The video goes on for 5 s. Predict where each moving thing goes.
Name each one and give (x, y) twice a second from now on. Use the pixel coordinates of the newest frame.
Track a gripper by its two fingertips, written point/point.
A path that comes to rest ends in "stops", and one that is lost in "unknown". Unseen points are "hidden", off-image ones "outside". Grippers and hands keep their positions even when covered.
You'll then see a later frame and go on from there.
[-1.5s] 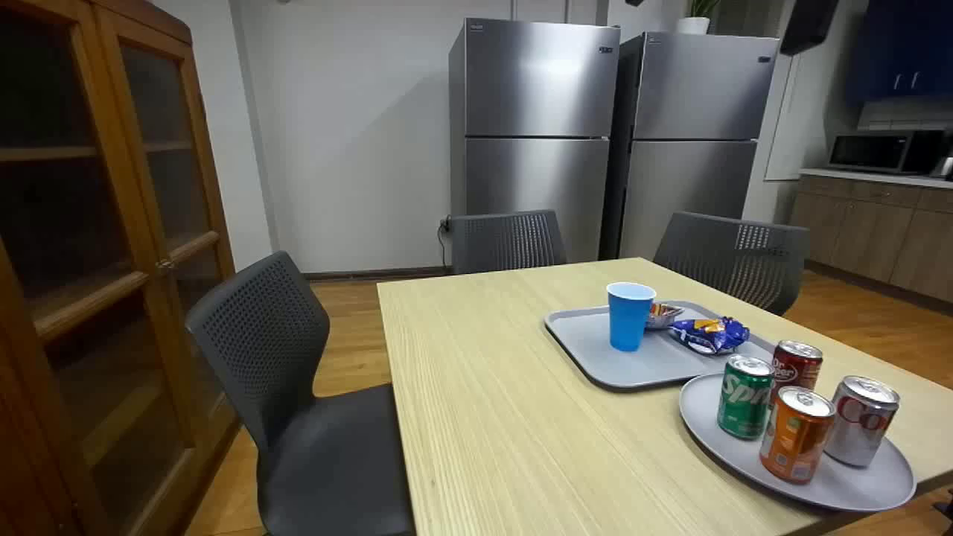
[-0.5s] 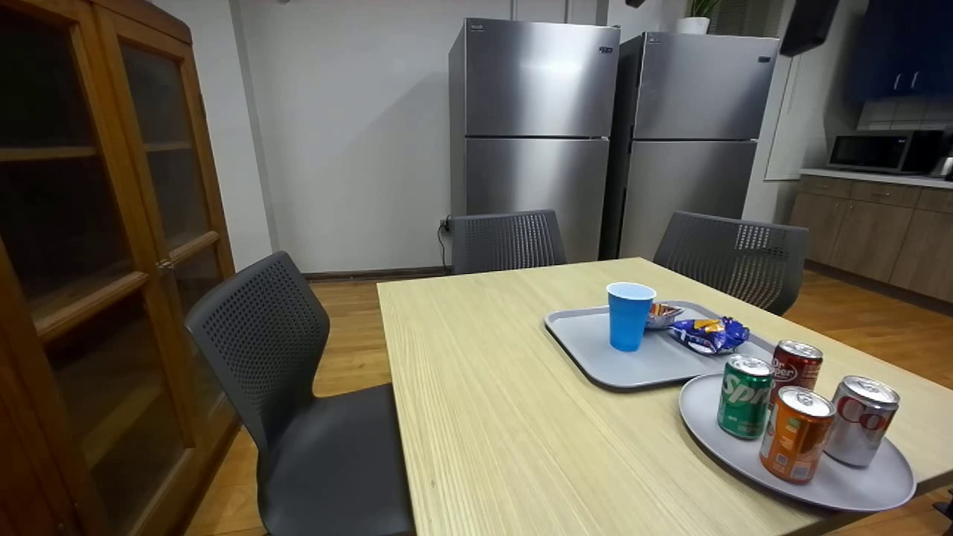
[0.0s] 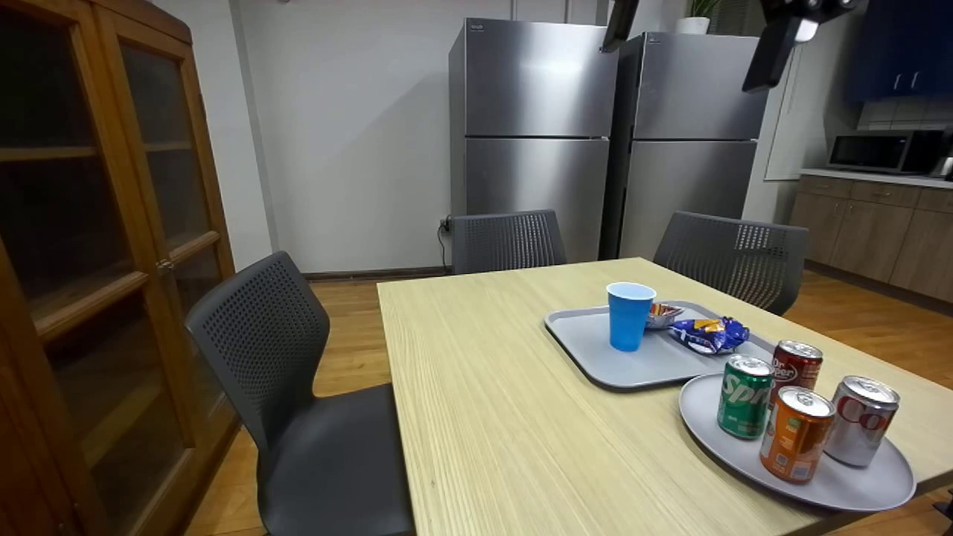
gripper: (747, 88)/(621, 47) (685, 134)/(578, 100) (660, 175)/(571, 152) (654, 194)/(577, 178) (645, 212)/(577, 201) (644, 229)/(583, 220) (643, 238)/(588, 233) (634, 247)/(583, 244) (632, 248)/(581, 245) (636, 246)/(586, 245) (647, 252)/(599, 253)

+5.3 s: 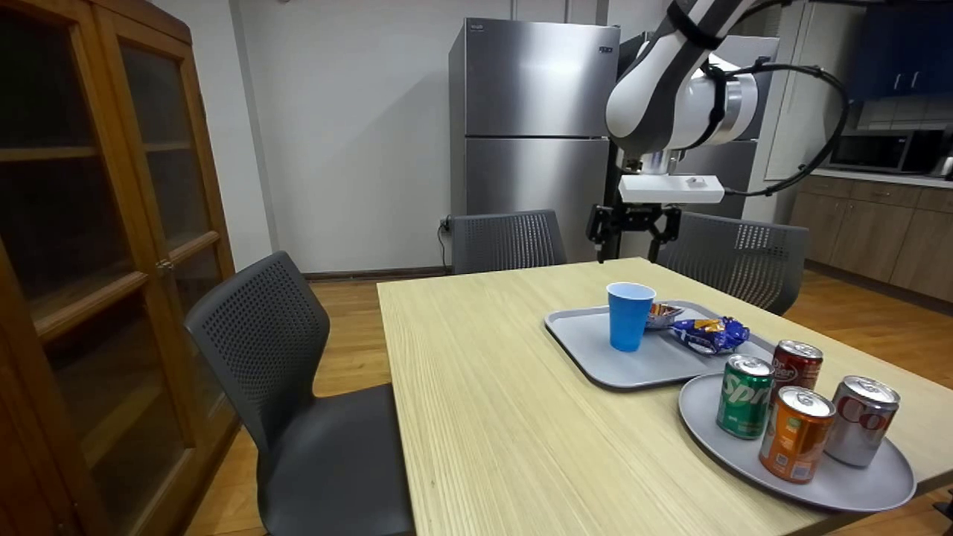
blue plastic cup: (628, 316) (628, 316) (628, 316) (628, 316) (628, 316) (627, 315) (611, 302) (581, 291) (548, 290) (520, 299) (504, 317)
gripper: (649, 261)/(603, 263) (640, 269)/(596, 273) (631, 279)/(589, 283) (628, 290)/(588, 295) (620, 298)/(595, 301) (610, 299)/(608, 300) (597, 287)/(595, 288) (565, 273)/(563, 273) (527, 276)/(525, 277) (499, 284)/(497, 285) (479, 302)/(477, 303)

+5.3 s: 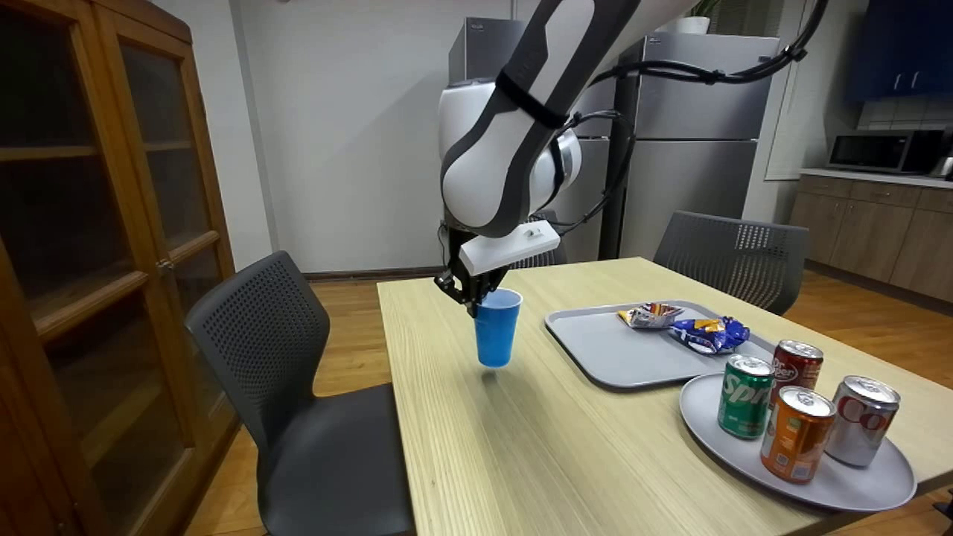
gripper: (475, 313)/(473, 315) (473, 325)/(471, 326) (481, 310)/(460, 320) (508, 265)/(465, 278) (549, 253)/(508, 262) (583, 252)/(542, 259) (610, 255)/(569, 260) (634, 264)/(594, 267) (650, 277)/(609, 279) (658, 293)/(618, 295) (668, 301)/(628, 304)

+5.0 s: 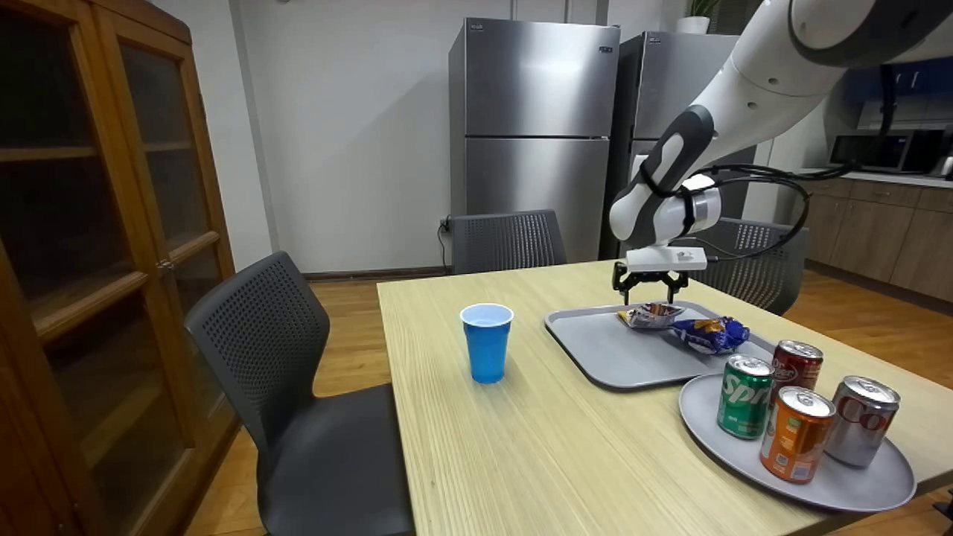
silver snack packet: (651, 316) (651, 316) (648, 316) (631, 308) (608, 297) (584, 287) (546, 289) (518, 295) (501, 305) (503, 331) (503, 331)
gripper: (668, 301)/(628, 304) (669, 307)/(633, 309) (656, 310)/(644, 311) (648, 309)/(648, 309) (626, 295)/(625, 295) (586, 281)/(586, 281) (548, 281)/(548, 281) (517, 288)/(517, 288) (500, 295)/(500, 295) (506, 292)/(486, 296) (526, 275)/(488, 282)

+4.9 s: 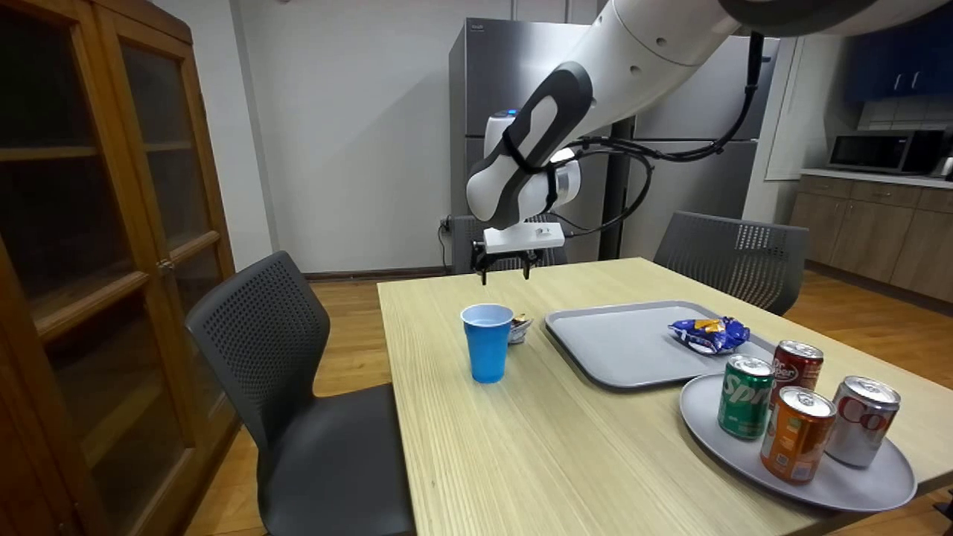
gripper: (523, 277)/(486, 284) (551, 262)/(513, 268) (578, 250)/(541, 254) (606, 240)/(567, 243) (640, 244)/(599, 244) (665, 254)/(623, 252) (689, 265)/(644, 261) (733, 283)/(683, 278) (760, 305)/(707, 298) (769, 320)/(716, 311) (760, 321)/(709, 311)

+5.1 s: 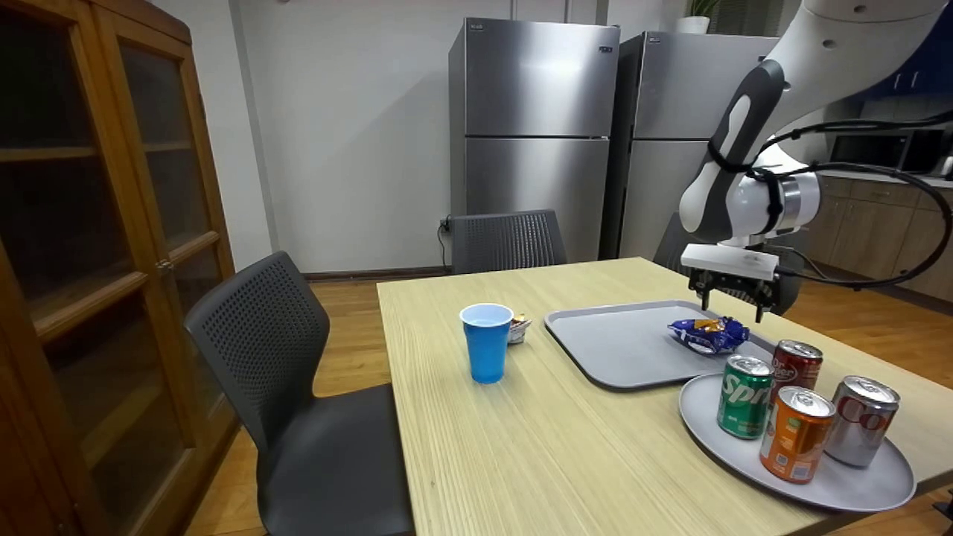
blue snack packet: (709, 335) (709, 335) (708, 335) (705, 332) (704, 332) (723, 322) (741, 313) (760, 305) (792, 319) (813, 335) (816, 339)
gripper: (758, 320)/(708, 310) (747, 317)/(699, 309) (731, 322)/(705, 318) (717, 319)/(717, 319) (716, 318)/(715, 318) (717, 306)/(716, 306) (739, 290)/(738, 290) (775, 288)/(775, 288) (808, 303)/(807, 303) (832, 320)/(832, 320) (843, 323)/(827, 320)

